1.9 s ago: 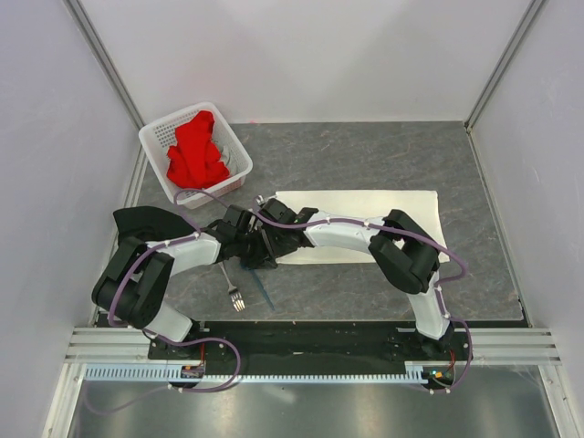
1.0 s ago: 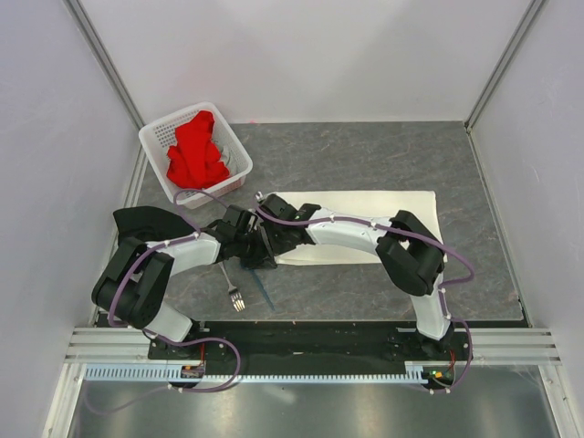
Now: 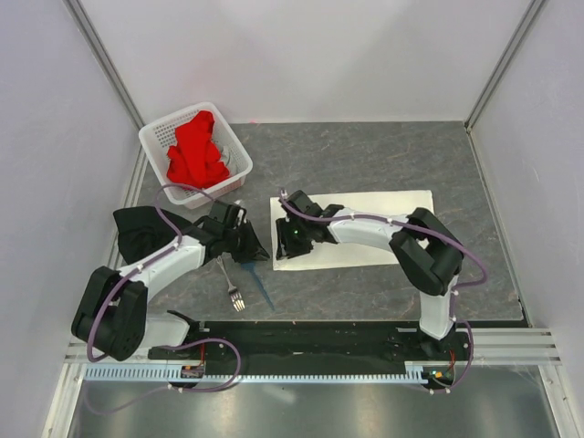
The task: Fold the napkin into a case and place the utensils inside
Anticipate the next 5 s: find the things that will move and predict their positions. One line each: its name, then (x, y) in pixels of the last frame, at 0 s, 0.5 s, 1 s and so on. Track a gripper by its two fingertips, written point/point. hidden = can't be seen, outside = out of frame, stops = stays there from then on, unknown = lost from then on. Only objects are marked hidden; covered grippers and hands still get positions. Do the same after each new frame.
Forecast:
white cloth napkin: (355, 230) (355, 230) (355, 230) (355, 230) (355, 230) (355, 230) (355, 230) (351, 228) (337, 225) stops
robot's left gripper: (267, 257)/(268, 256) (282, 256)/(283, 255) (278, 232)/(280, 231) (280, 202)/(280, 202) (277, 200)/(277, 200) (276, 197)/(277, 197) (343, 225)/(346, 225) (331, 230)/(333, 230) (314, 227)/(316, 226) (313, 227)/(314, 227) (311, 230)/(312, 229)
robot's right gripper: (279, 257)/(287, 256) (347, 233)/(354, 235) (407, 218)/(421, 225) (424, 192)/(430, 195) (422, 196)/(427, 199) (420, 192)/(439, 199) (425, 221)/(451, 233) (419, 216)/(445, 229) (407, 228)/(426, 234) (404, 229)/(419, 233) (407, 228)/(408, 228)

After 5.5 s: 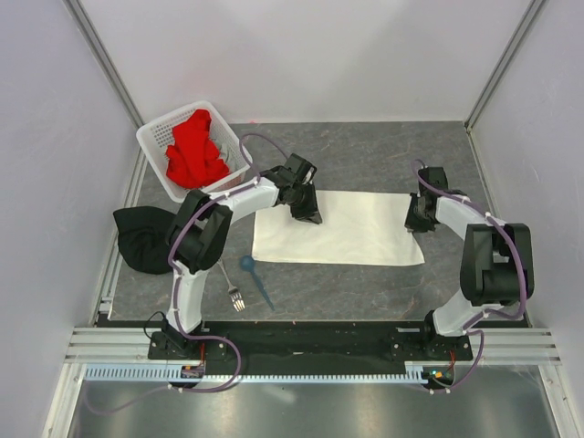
white cloth napkin: (337, 227) (341, 232) (345, 237) (342, 241) (333, 243) (329, 244) (326, 245) (323, 245) (323, 244) (326, 236) (319, 231)
robot's left gripper: (319, 222)/(321, 222) (343, 232)/(345, 231) (339, 235)/(340, 235) (293, 254)/(294, 254) (293, 254)/(293, 254) (292, 255)/(292, 254) (280, 255)/(285, 254) (271, 225)/(281, 221) (278, 210)/(290, 208) (281, 216)/(290, 215) (275, 255)/(288, 252)
robot's right gripper: (411, 230)/(411, 230) (422, 223)/(422, 223) (395, 208)/(395, 208) (353, 219)/(353, 219) (321, 233)/(321, 233) (313, 233)/(313, 233) (299, 238)/(306, 238) (319, 227)/(336, 229) (330, 253)/(335, 253) (353, 250)/(353, 250) (350, 202)/(362, 202)

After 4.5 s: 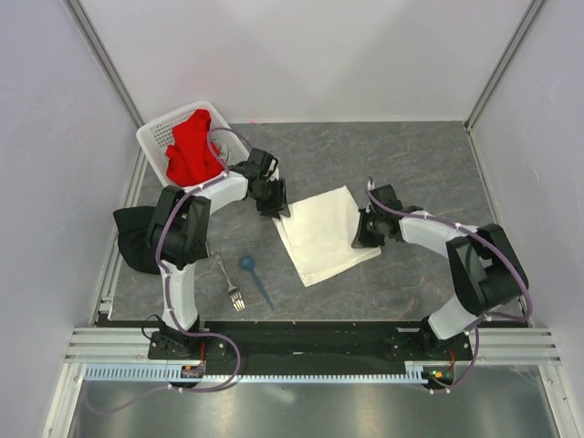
robot's left gripper: (281, 218)/(290, 216) (274, 252)/(288, 249) (273, 245)/(284, 241) (274, 254)/(283, 251) (274, 254)/(283, 251) (274, 255)/(283, 251) (274, 254)/(283, 251) (282, 245)/(282, 245) (286, 273)/(286, 273) (284, 275)/(285, 275) (277, 278)/(287, 274)
robot's right gripper: (354, 245)/(354, 245) (349, 204)/(364, 204) (352, 256)/(360, 260) (351, 258)/(356, 260) (352, 258)/(358, 261) (354, 262)/(355, 262) (355, 260)/(355, 260) (352, 245)/(352, 245) (359, 253)/(359, 253) (360, 258)/(360, 258) (364, 261)/(372, 262)

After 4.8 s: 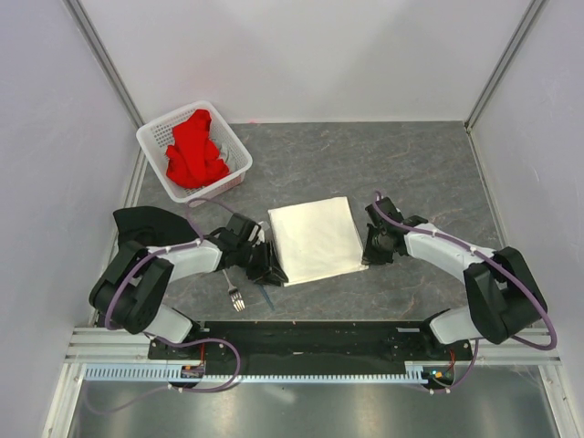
robot's left gripper: (280, 283)/(287, 280) (287, 262)/(291, 261) (280, 283)/(284, 281) (277, 222)/(280, 220) (275, 216)/(277, 215) (274, 215)/(276, 214) (272, 224)/(274, 223) (271, 222)/(273, 221) (300, 255)/(303, 255) (296, 280)/(298, 280) (294, 288)/(297, 288)
robot's right gripper: (365, 262)/(365, 262) (360, 250)/(364, 251) (364, 264)/(364, 264) (318, 244)/(324, 245) (281, 263)/(282, 263) (285, 274)/(286, 274) (289, 285)/(290, 285) (293, 279)/(296, 280) (353, 248)/(362, 250) (361, 259)/(369, 259) (362, 260)/(372, 261)

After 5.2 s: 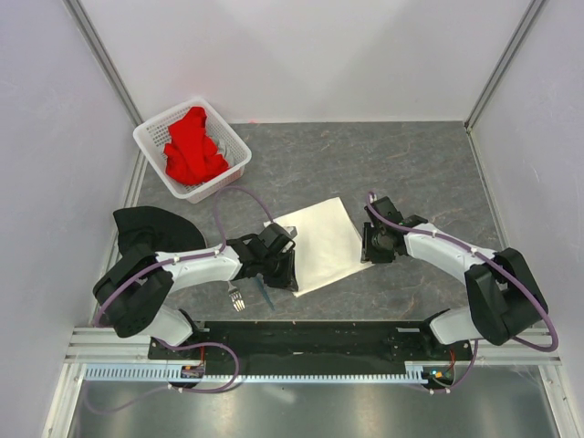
robot's left gripper: (294, 288)/(297, 288) (295, 289)/(298, 289) (295, 289)/(298, 289) (299, 282)/(302, 282) (299, 284)/(302, 284) (298, 287)/(301, 287) (298, 288)/(301, 288) (298, 288)/(301, 288) (298, 286)/(301, 286) (286, 274)/(290, 274) (280, 270)/(284, 269)
robot's right gripper: (363, 260)/(372, 261) (363, 257)/(369, 258) (365, 255)/(365, 255) (357, 246)/(357, 246) (360, 248)/(364, 248) (361, 250)/(366, 250) (360, 252)/(365, 252) (360, 253)/(363, 253) (362, 249)/(362, 249) (334, 237)/(334, 237) (332, 242)/(332, 242)

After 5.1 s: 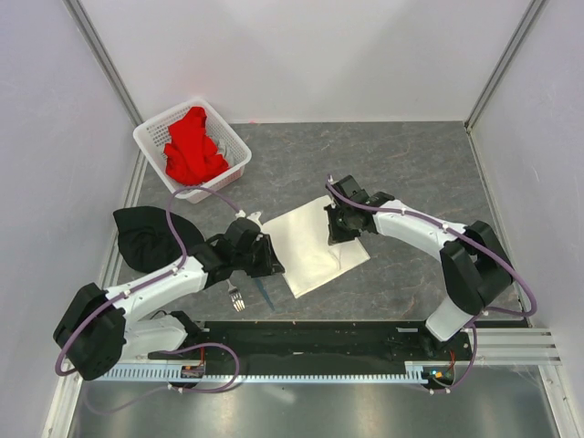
robot's left gripper: (280, 270)/(284, 270) (259, 267)/(262, 265) (247, 265)/(250, 264) (249, 267)/(252, 265) (271, 265)/(275, 263) (292, 270)/(296, 269) (295, 284)/(298, 283) (298, 277)/(301, 277) (297, 289)/(300, 288) (300, 273)/(303, 272) (280, 243)/(283, 241)
robot's right gripper: (330, 242)/(330, 242) (290, 233)/(290, 233) (274, 225)/(274, 225) (270, 224)/(270, 224) (269, 223)/(283, 223) (311, 205)/(313, 206) (317, 210)/(319, 210) (316, 205)/(318, 206) (321, 200)/(324, 201) (323, 196)/(326, 196) (319, 189)/(323, 189)

